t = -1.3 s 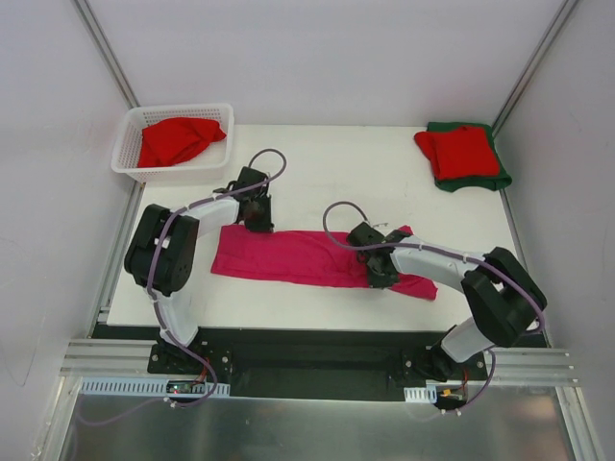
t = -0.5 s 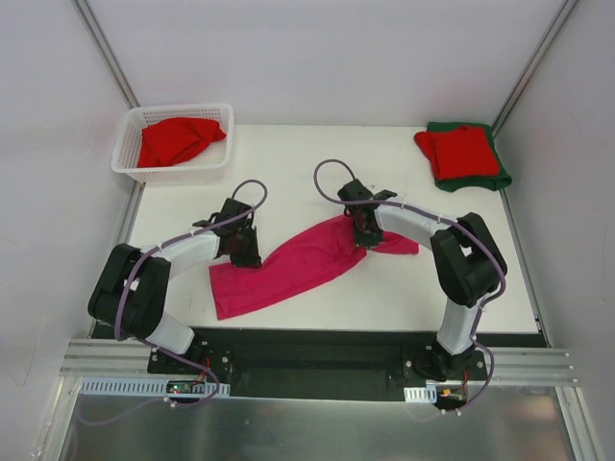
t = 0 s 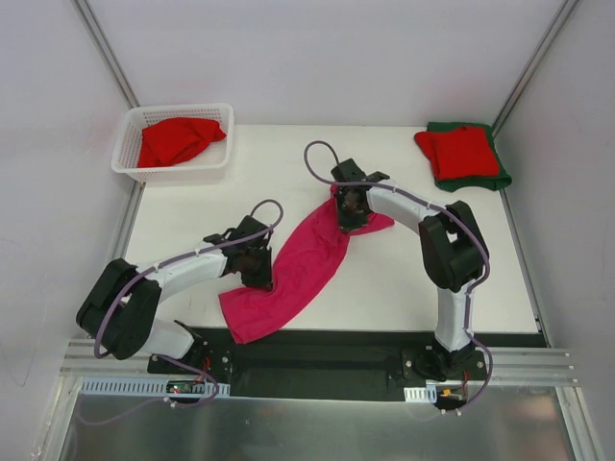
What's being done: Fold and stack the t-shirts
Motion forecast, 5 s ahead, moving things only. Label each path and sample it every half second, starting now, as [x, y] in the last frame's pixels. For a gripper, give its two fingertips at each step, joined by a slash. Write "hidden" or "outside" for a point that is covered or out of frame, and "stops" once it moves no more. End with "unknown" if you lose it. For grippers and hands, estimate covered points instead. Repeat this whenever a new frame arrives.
pink t-shirt: [301, 266] [302, 266] [303, 265] [304, 265] [304, 262] [305, 256] [310, 246] stops
robot's left gripper: [272, 288]/[273, 288] [286, 295]/[287, 295] [296, 290]/[297, 290] [286, 265]/[289, 265] [276, 252]/[279, 252] [269, 249]/[272, 249] [267, 251]/[270, 252] [266, 257]/[268, 257] [272, 253]/[273, 253] [256, 251]/[257, 251] [261, 261]/[262, 261]
robot's right gripper: [345, 232]/[345, 232] [335, 215]/[335, 215] [341, 215]/[341, 215] [346, 235]/[346, 235] [337, 229]/[337, 229] [338, 211]/[338, 211] [355, 198]/[355, 198] [358, 179]/[358, 179] [365, 211]/[365, 211] [381, 192]/[381, 192] [382, 198]/[382, 198]

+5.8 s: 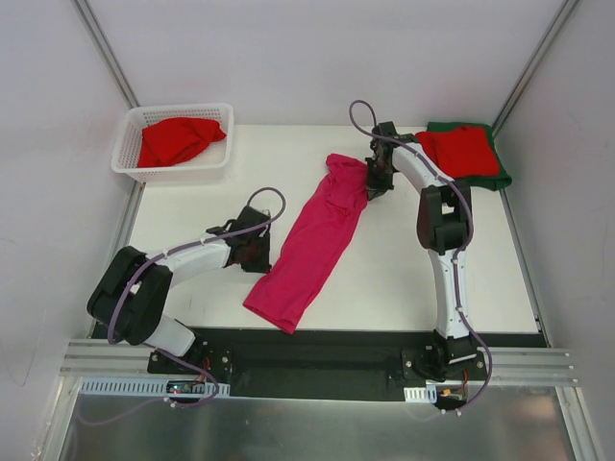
pink t-shirt: [314, 243] [318, 250] [330, 252] [332, 253] [332, 253] [332, 253] [332, 252] [332, 249] [329, 234] [326, 226] [326, 224]
robot's left gripper: [269, 270]/[270, 270] [292, 289]/[292, 289] [326, 294]/[327, 294] [312, 278]/[313, 278] [309, 261]/[309, 261] [338, 235]/[338, 235] [337, 224]/[337, 224] [335, 215]/[335, 215] [327, 202]/[327, 202] [325, 193]/[326, 193] [316, 188]/[327, 189]
robot's right gripper: [369, 199]/[369, 199] [361, 200]/[361, 200] [357, 198]/[357, 198] [373, 195]/[373, 195] [384, 203]/[390, 203] [397, 214]/[418, 217] [406, 219]/[430, 222] [407, 221]/[432, 224] [411, 222]/[436, 226] [414, 225]/[440, 229] [412, 233]/[438, 237]

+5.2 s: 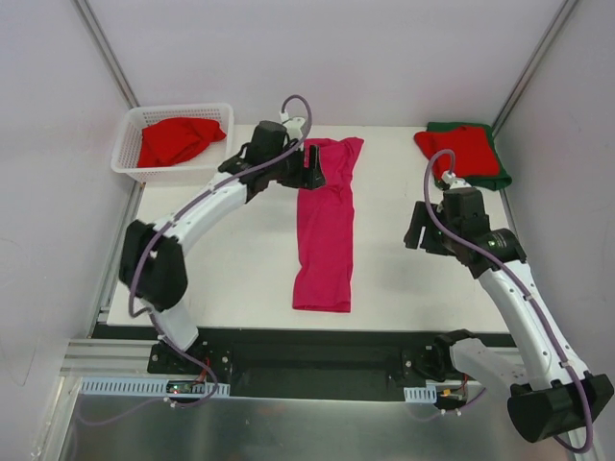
robot's left gripper: [306, 178]/[325, 182] [269, 260]/[296, 263] [276, 297]/[299, 301] [280, 297]/[299, 299] [297, 288]/[312, 290] [297, 290]/[312, 292] [297, 291]/[311, 293] [300, 292]/[313, 293] [300, 292]/[312, 294] [305, 295]/[307, 296] [307, 297]/[307, 297]
robot's right gripper: [406, 238]/[433, 243] [370, 278]/[397, 286] [343, 295]/[370, 300] [341, 297]/[364, 302] [341, 296]/[362, 301] [333, 295]/[350, 299] [342, 304]/[358, 307] [338, 300]/[354, 304] [337, 298]/[349, 301] [339, 300]/[347, 301] [346, 303]/[346, 303]

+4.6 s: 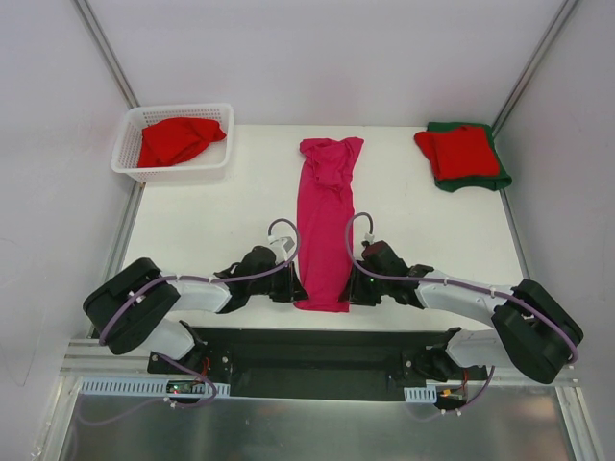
pink t-shirt: [326, 224] [326, 226] [324, 230] [325, 226] [326, 221] [325, 214] [325, 208] stops
robot's left gripper: [306, 296]/[308, 296] [305, 298]/[306, 298] [300, 300]/[300, 300] [304, 291]/[304, 291] [309, 281]/[309, 281] [301, 253]/[301, 253] [305, 240]/[305, 240] [303, 229]/[304, 229] [307, 217]/[307, 217] [305, 217]/[307, 217] [291, 208]/[311, 209]
robot's right gripper: [340, 300]/[347, 301] [347, 304]/[347, 304] [350, 300]/[350, 300] [356, 293]/[356, 293] [357, 278]/[357, 278] [352, 254]/[352, 254] [354, 239]/[354, 239] [351, 231]/[351, 231] [352, 217]/[352, 217] [350, 218]/[351, 218] [351, 210]/[367, 212]

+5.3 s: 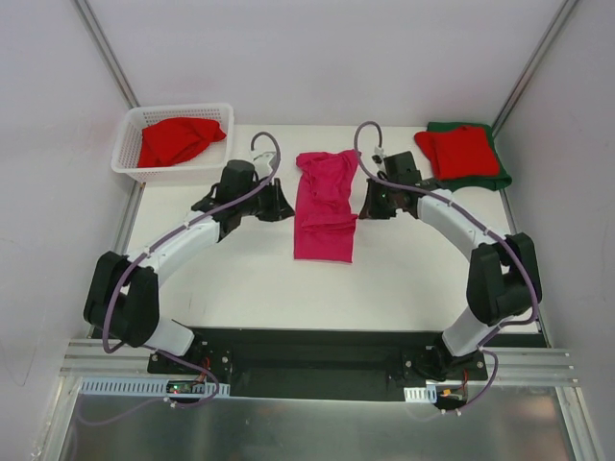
robot's left gripper: [294, 211]/[294, 211] [288, 232]/[288, 232] [288, 231]/[289, 231] [288, 233]/[288, 233] [287, 236]/[287, 236] [288, 235]/[288, 235] [290, 235]/[290, 235] [290, 237]/[290, 237] [290, 237]/[290, 237] [291, 236]/[291, 236] [316, 224]/[316, 224]
robot's right gripper: [360, 217]/[360, 217] [342, 242]/[342, 242] [336, 233]/[336, 233] [334, 230]/[334, 230] [331, 198]/[331, 198] [348, 199]/[348, 199] [342, 220]/[342, 220] [334, 216]/[334, 216] [337, 205]/[337, 205] [344, 188]/[344, 188] [362, 208]/[362, 208]

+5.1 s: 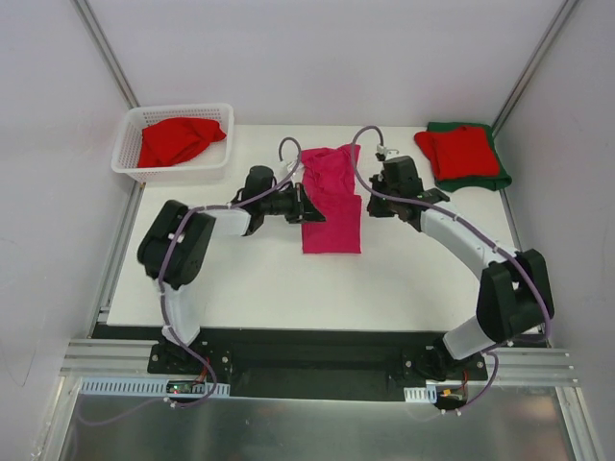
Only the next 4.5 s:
pink t-shirt: [331, 199] [331, 199] [331, 199] [331, 199] [331, 199] [330, 199] [328, 199] [328, 199] [327, 202] [326, 215]
robot's left gripper: [326, 218]/[326, 218] [345, 198]/[345, 198] [344, 197]/[344, 197] [343, 201]/[343, 201] [341, 192]/[341, 192] [321, 219]/[321, 219] [296, 234]/[296, 234] [294, 241]/[294, 241] stops
robot's right gripper: [369, 208]/[369, 208] [378, 208]/[378, 208] [379, 209]/[379, 209] [381, 213]/[381, 213] [379, 217]/[379, 217] [358, 236]/[358, 236] [331, 233]/[331, 233] [331, 234]/[331, 234] [328, 240]/[328, 240] [324, 260]/[324, 260]

